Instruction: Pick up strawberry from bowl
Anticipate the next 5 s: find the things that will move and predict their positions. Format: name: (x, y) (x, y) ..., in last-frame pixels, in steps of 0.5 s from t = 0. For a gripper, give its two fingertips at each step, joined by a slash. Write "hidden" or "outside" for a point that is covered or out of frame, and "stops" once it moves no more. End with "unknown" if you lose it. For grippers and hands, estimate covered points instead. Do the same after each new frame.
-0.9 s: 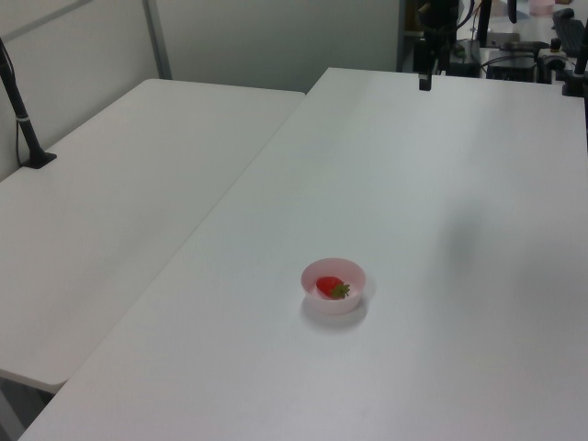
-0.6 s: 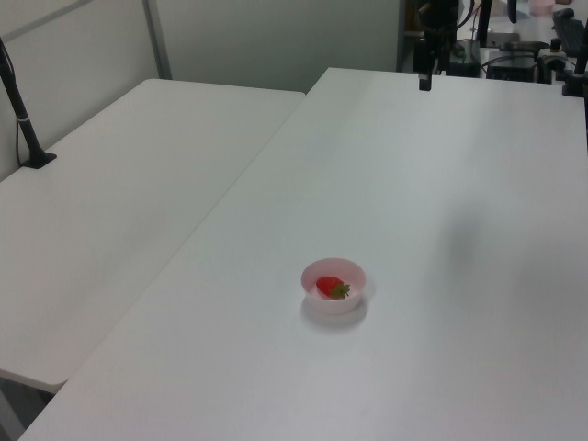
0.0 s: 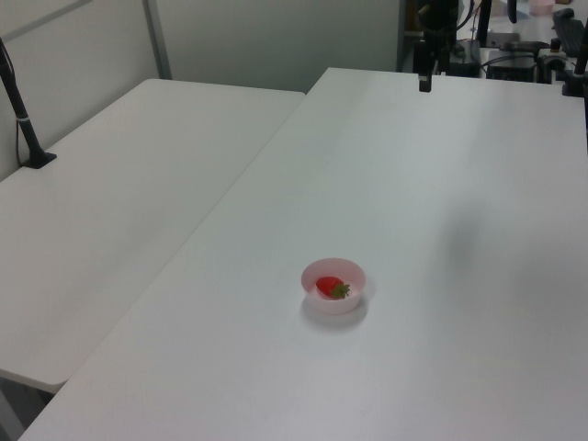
red strawberry: (333, 288) (333, 288) (333, 288) (333, 288) (333, 288) (333, 288) (334, 288) (331, 284) (329, 265) (344, 225) (367, 192)
gripper: (443, 72)/(426, 91) (429, 89)/(412, 109) (412, 141)/(388, 162) (379, 206)/(346, 224) (363, 257)/(331, 273) (352, 268)/(321, 282) (353, 282)/(323, 296) (341, 290)/(324, 298) (335, 268)/(318, 276) (356, 236)/(346, 248) (379, 181)/(374, 191)

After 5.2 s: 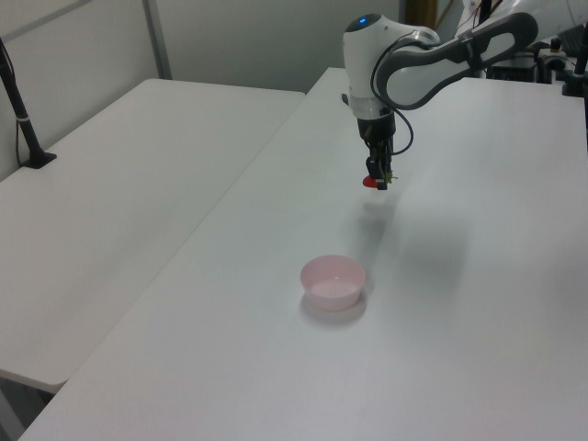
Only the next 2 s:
red strawberry: (378, 181) (386, 182) (392, 183) stops
gripper: (388, 178)/(384, 188) (391, 178)/(386, 191) (386, 149)/(378, 171) (416, 81)/(397, 100) (438, 65)/(420, 83)

